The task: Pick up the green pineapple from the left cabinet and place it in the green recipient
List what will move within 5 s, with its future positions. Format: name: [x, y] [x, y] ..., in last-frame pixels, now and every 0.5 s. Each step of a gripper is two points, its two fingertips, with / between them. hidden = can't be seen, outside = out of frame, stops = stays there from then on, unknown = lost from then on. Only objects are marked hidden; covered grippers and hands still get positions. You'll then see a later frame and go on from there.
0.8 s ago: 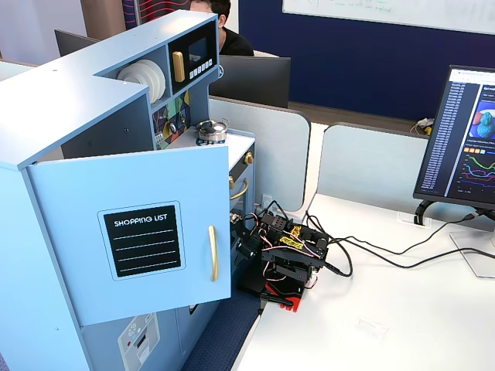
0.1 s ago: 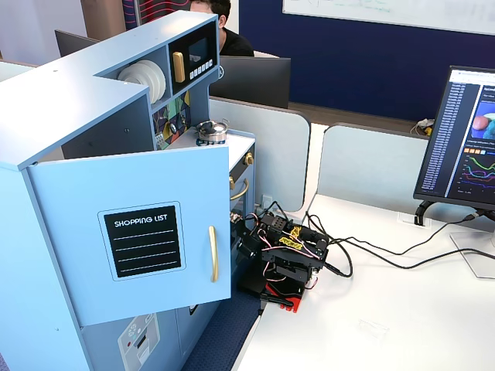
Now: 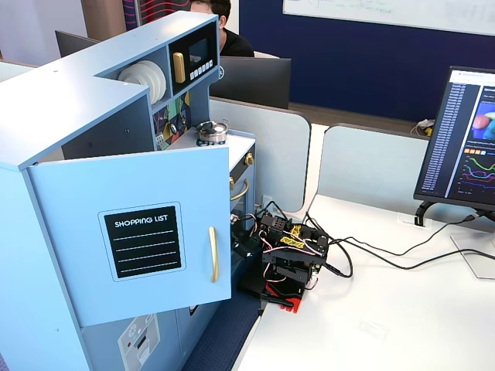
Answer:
black robot gripper: [210, 251]/[209, 255] [198, 229]/[195, 244] [178, 212]/[172, 232] [163, 212]/[157, 231] [170, 208]/[164, 224] [182, 202]/[177, 215] [194, 196]/[189, 207] [190, 170]/[186, 180] [176, 153]/[170, 162] [165, 146]/[160, 157] [172, 153]/[167, 167]

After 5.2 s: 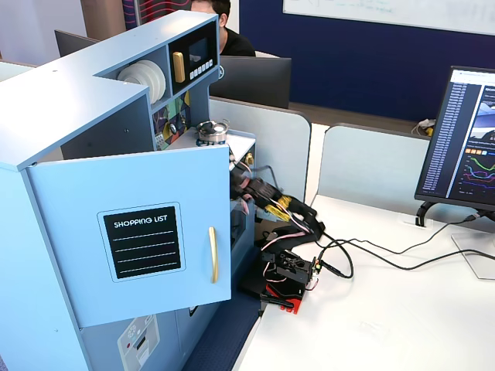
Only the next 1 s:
black robot gripper: [189, 162]/[183, 175] [206, 220]/[203, 226] [214, 252]/[213, 256]

